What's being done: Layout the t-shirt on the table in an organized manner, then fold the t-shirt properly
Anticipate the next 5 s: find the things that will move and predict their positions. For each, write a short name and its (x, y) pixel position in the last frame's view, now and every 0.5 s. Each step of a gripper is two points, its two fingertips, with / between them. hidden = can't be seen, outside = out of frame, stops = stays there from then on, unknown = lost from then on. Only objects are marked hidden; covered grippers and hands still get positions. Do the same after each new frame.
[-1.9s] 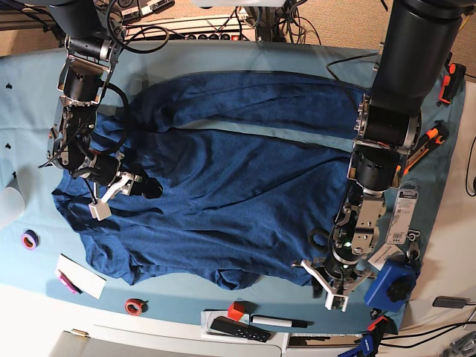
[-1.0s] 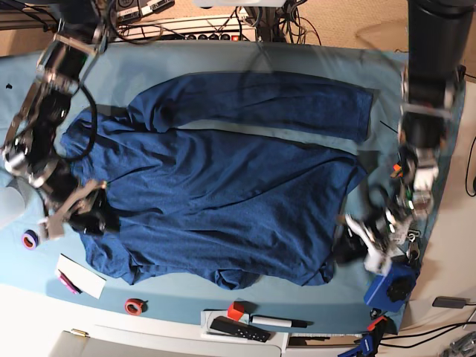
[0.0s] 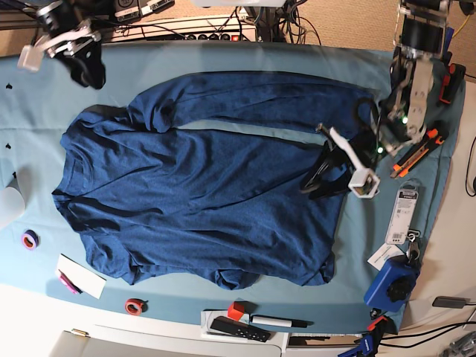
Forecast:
robot's left gripper: (313, 201)/(304, 193) (323, 203)/(314, 194) (323, 202)/(313, 193) (322, 200)/(313, 191) stops
robot's right gripper: (106, 82)/(94, 82) (111, 94)/(108, 89) (115, 108)/(113, 100) (129, 108)/(126, 102) (151, 84)/(144, 80) (131, 89)/(121, 83) (122, 108)/(114, 99) (133, 114)/(127, 104) (160, 118)/(152, 111) (164, 113)/(160, 110) (154, 112)/(146, 106)

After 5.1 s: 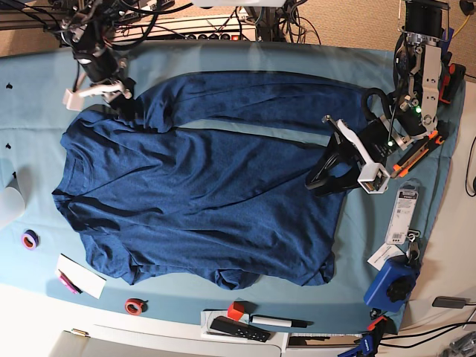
robot's left gripper: (320, 197)/(312, 189) (320, 197)/(312, 189) (362, 190)/(345, 181) (384, 130)/(368, 124) (390, 117)/(376, 115) (376, 112)/(363, 110) (367, 109)/(356, 107) (356, 102)/(355, 101) (357, 92)/(356, 92) (358, 92)/(357, 91) (371, 105)/(370, 105)
robot's right gripper: (141, 109)/(134, 102) (144, 104)/(143, 103) (147, 98)/(146, 98) (147, 99)/(146, 99) (144, 98)/(143, 98) (144, 98)/(143, 98) (144, 98)/(143, 98) (149, 96)/(148, 96) (136, 83)/(135, 83) (112, 61)/(111, 61) (100, 60)/(100, 60)

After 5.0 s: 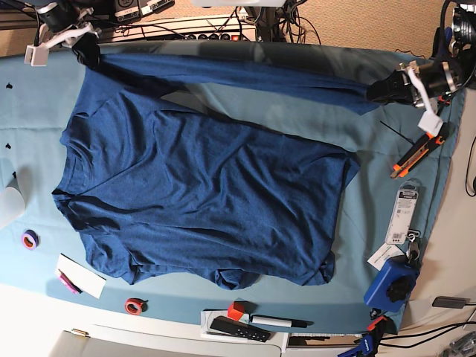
blue long-sleeved t-shirt: (204, 178) (204, 176) (204, 182) (203, 191) (202, 198) stops
robot's left gripper: (371, 105)/(370, 105) (385, 94)/(384, 94) (387, 122)/(386, 121) (384, 170)/(384, 169) (389, 185)/(388, 185) (390, 190)/(389, 189) (347, 188)/(345, 187) (351, 196)/(350, 195) (359, 194)/(344, 185) stops
robot's right gripper: (100, 60)/(100, 60) (102, 54)/(101, 54) (97, 74)/(96, 73) (103, 118)/(102, 118) (106, 129)/(105, 128) (99, 147)/(98, 147) (93, 148)/(92, 148) (95, 135)/(94, 135) (103, 137)/(89, 133) (98, 150)/(82, 147) (90, 154)/(74, 152)

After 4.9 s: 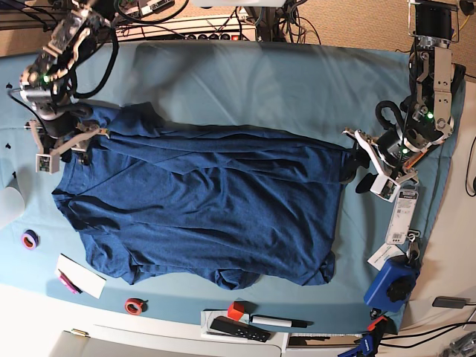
blue long-sleeved t-shirt: (199, 199) (199, 199) (199, 199) (199, 199) (199, 199) (199, 199) (199, 198) (199, 198) (199, 198) (200, 190) (199, 174)
robot's left gripper: (359, 194)/(344, 185) (357, 196)/(342, 187) (344, 196)/(329, 187) (344, 196)/(329, 187) (344, 196)/(329, 187) (360, 200)/(340, 192) (368, 171)/(348, 171) (340, 166)/(322, 165) (331, 169)/(330, 168) (352, 141)/(351, 140) (352, 108)/(351, 108)
robot's right gripper: (94, 154)/(78, 152) (62, 130)/(46, 125) (65, 106)/(58, 96) (84, 115)/(78, 105) (95, 131)/(86, 121) (91, 127)/(90, 126) (93, 126)/(92, 125) (93, 126)/(92, 125) (83, 125)/(82, 124) (79, 108)/(78, 108) (62, 90)/(61, 90)

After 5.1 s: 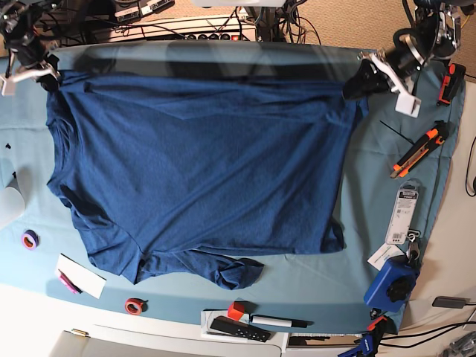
blue long-sleeved t-shirt: (199, 171) (198, 164) (198, 160) stops
robot's left gripper: (352, 104)/(350, 104) (351, 93)/(350, 93) (359, 95)/(345, 90) (394, 124)/(379, 120) (409, 170)/(392, 167) (380, 229)/(363, 229) (370, 241)/(357, 247) (356, 242)/(342, 246) (352, 242)/(337, 245) (335, 245)/(320, 245) (326, 248)/(325, 248)
robot's right gripper: (61, 86)/(60, 85) (52, 80)/(51, 80) (55, 85)/(46, 78) (29, 100)/(19, 94) (29, 130)/(20, 123) (112, 138)/(99, 137) (120, 145)/(107, 145) (120, 145)/(107, 145) (120, 145)/(107, 145) (126, 146)/(113, 146) (118, 149)/(104, 148)

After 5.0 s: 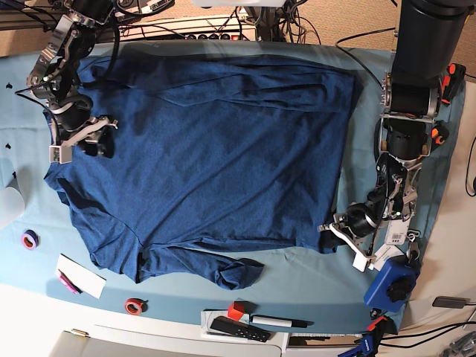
blue long-sleeved t-shirt: (198, 158) (196, 158) (196, 158) (196, 158) (196, 158) (196, 158) (196, 158) (196, 155) (197, 152) (198, 146) (198, 142)
robot's left gripper: (326, 248)/(325, 248) (299, 249)/(298, 249) (299, 248)/(298, 248) (300, 248)/(299, 248) (300, 249)/(299, 249) (296, 251)/(295, 251) (320, 257)/(320, 257) (330, 254)/(330, 254) (335, 250)/(334, 250) (346, 240)/(346, 240) (344, 220)/(344, 221)
robot's right gripper: (118, 149)/(104, 148) (87, 183)/(66, 179) (68, 235)/(52, 225) (81, 220)/(67, 209) (95, 228)/(81, 218) (94, 223)/(93, 223) (70, 224)/(69, 223) (74, 211)/(74, 211) (72, 204)/(71, 203) (59, 173)/(58, 173) (57, 161)/(57, 161)

